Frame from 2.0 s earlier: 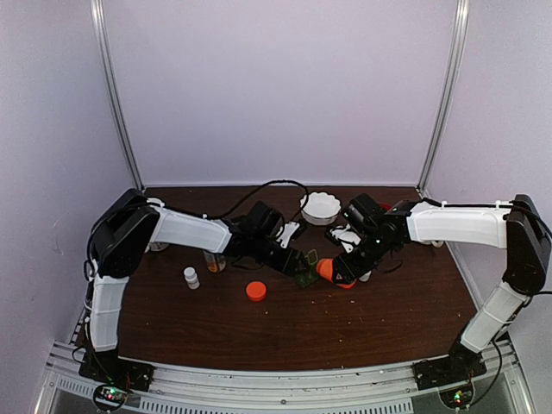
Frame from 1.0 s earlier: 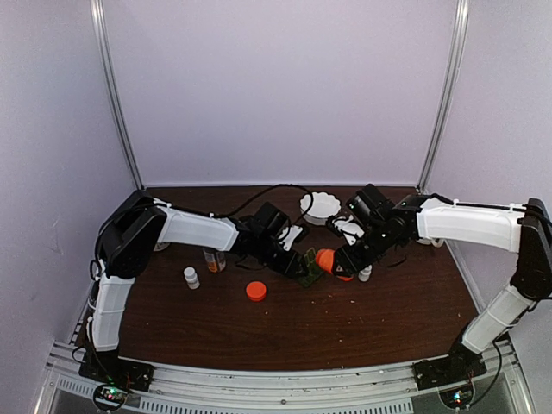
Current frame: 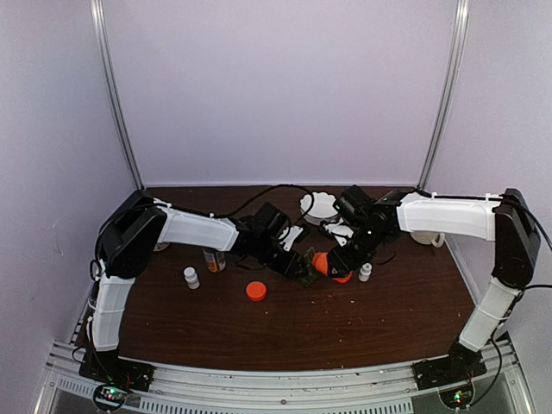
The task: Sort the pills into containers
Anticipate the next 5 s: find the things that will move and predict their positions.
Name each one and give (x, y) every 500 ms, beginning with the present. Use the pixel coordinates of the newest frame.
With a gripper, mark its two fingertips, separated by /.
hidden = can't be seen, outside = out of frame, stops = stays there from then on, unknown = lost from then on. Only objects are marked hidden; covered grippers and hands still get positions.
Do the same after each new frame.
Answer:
orange pill bottle: (332, 267) (333, 266) (334, 264) (335, 263) (335, 262) (333, 263) (332, 271) (333, 271) (334, 260) (339, 260) (330, 251)
robot's left gripper: (297, 270)/(307, 274) (297, 270)/(306, 275) (297, 271)/(307, 276) (298, 271)/(307, 276) (298, 271)/(307, 276) (298, 272)/(307, 276) (299, 272)/(308, 276) (299, 272)/(308, 277) (299, 272)/(308, 277) (295, 261)/(308, 268) (285, 228)/(300, 235)
robot's right gripper: (331, 274)/(345, 266) (332, 269)/(347, 261) (332, 273)/(347, 266) (332, 276)/(347, 268) (331, 270)/(345, 263) (331, 270)/(346, 263) (331, 279)/(345, 273) (330, 275)/(344, 269) (331, 270)/(346, 263) (339, 273)/(352, 265) (329, 269)/(339, 256)

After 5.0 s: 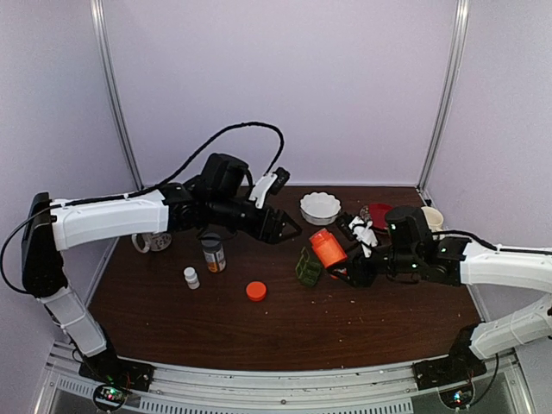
orange pill bottle: (329, 251) (351, 238) (366, 230) (365, 235) (361, 238) (355, 244) (343, 242) (325, 242) (316, 243) stops
robot's left gripper: (286, 226)/(301, 233) (286, 237)/(305, 239) (288, 259)/(307, 262) (301, 259)/(305, 259) (307, 258)/(310, 259) (292, 253)/(307, 264) (255, 203)/(281, 211) (292, 220)/(308, 220) (298, 228)/(314, 226) (303, 236)/(315, 234) (307, 235)/(316, 233)
robot's right gripper: (328, 269)/(339, 256) (339, 256)/(353, 244) (359, 248)/(375, 239) (357, 250)/(374, 242) (353, 256)/(369, 247) (349, 262)/(363, 252) (338, 257)/(352, 245) (319, 259)/(332, 245) (311, 262)/(323, 247) (308, 260)/(320, 245) (312, 267)/(332, 241)

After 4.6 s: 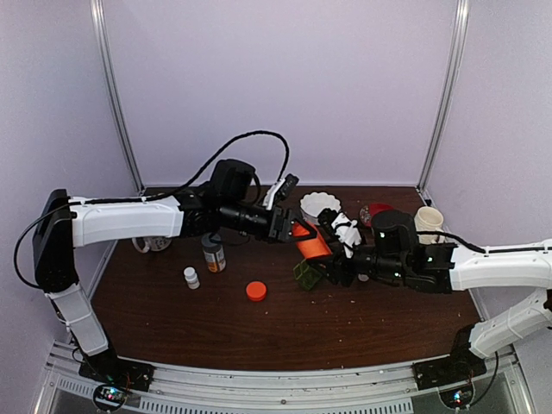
orange pill bottle: (312, 243) (316, 240) (319, 238) (321, 237) (322, 236) (321, 235) (323, 239) (332, 253) (340, 266) (338, 268) (336, 270)
robot's left gripper: (304, 236)/(314, 235) (308, 233)/(317, 230) (311, 230)/(319, 225) (313, 230)/(320, 224) (314, 229)/(320, 222) (313, 230)/(320, 223) (310, 231)/(320, 221) (272, 225)/(298, 228) (277, 250)/(297, 257) (293, 253)/(308, 259) (298, 259)/(307, 262)
robot's right gripper: (308, 261)/(321, 245) (315, 268)/(338, 239) (327, 263)/(351, 235) (324, 264)/(343, 237) (323, 261)/(338, 240) (321, 259)/(338, 236) (322, 257)/(337, 238) (340, 265)/(354, 251) (341, 285)/(353, 275) (340, 286)/(352, 277) (339, 290)/(352, 281)

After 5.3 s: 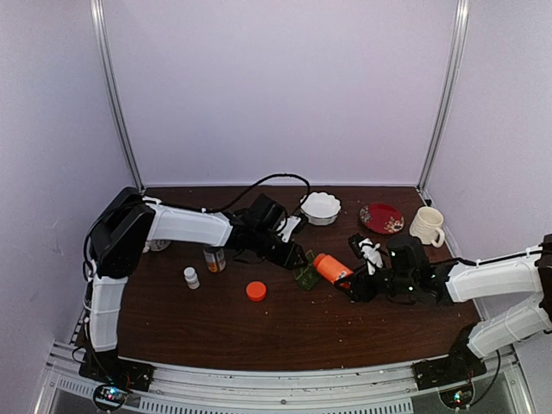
robot's right gripper: (336, 284)/(348, 275) (334, 284)/(347, 278) (334, 283)/(347, 277) (333, 276)/(346, 270) (331, 278)/(345, 272) (332, 278)/(346, 273) (333, 285)/(347, 279) (334, 270)/(348, 265) (333, 278)/(347, 273) stops

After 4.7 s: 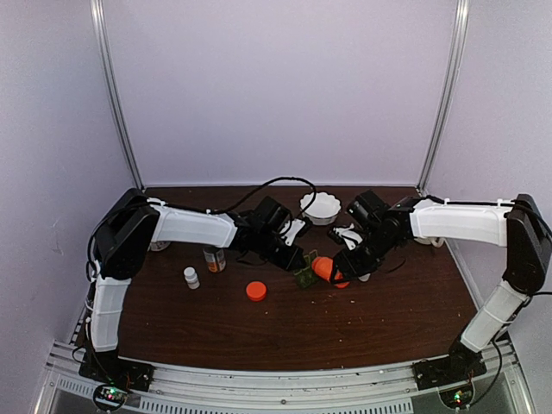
orange pill bottle: (331, 272) (332, 272) (333, 273) (333, 273) (332, 272) (333, 273) (339, 263) (354, 240) (371, 211) (360, 194) (368, 195)
robot's left gripper: (303, 266)/(304, 266) (303, 266)/(304, 266) (303, 266)/(304, 266) (303, 266)/(304, 266) (303, 266)/(304, 266) (300, 264)/(308, 268) (294, 259)/(307, 265) (262, 246)/(289, 260) (233, 228)/(264, 243) (210, 206)/(242, 217) (209, 225)/(238, 234)
robot's right gripper: (333, 281)/(347, 276) (334, 281)/(348, 276) (335, 283)/(349, 278) (336, 282)/(349, 277) (335, 282)/(349, 277) (337, 288)/(350, 282) (338, 285)/(350, 278) (348, 263)/(357, 252) (366, 234)/(376, 218) (353, 216)/(364, 200) (359, 216)/(372, 206)

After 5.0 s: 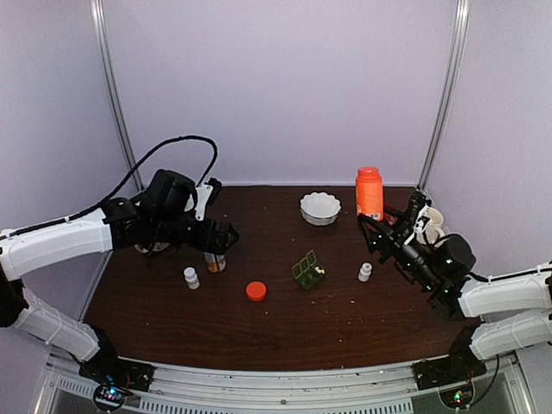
orange pill bottle: (369, 195) (366, 201) (363, 208) (360, 215) (358, 226) (350, 241) (336, 261) (332, 266) (331, 261) (330, 259) (329, 252)
orange bottle cap: (256, 291) (256, 291) (256, 291) (256, 291) (256, 291) hidden hidden hidden hidden hidden (275, 262)
robot's left gripper: (209, 229)/(238, 237) (222, 251)/(249, 256) (224, 267)/(253, 278) (229, 264)/(259, 277) (236, 276)/(264, 290) (240, 281)/(267, 295) (240, 279)/(267, 292) (238, 285)/(263, 298) (246, 285)/(266, 295) (249, 286)/(265, 294) (269, 251)/(284, 255)
robot's right gripper: (360, 215)/(373, 206) (370, 195)/(384, 190) (351, 227)/(365, 224) (353, 234)/(365, 230) (354, 246)/(366, 242) (342, 262)/(354, 256) (336, 289)/(346, 281) (333, 285)/(343, 276) (333, 281)/(342, 271) (333, 281)/(342, 272) (333, 270)/(339, 258)

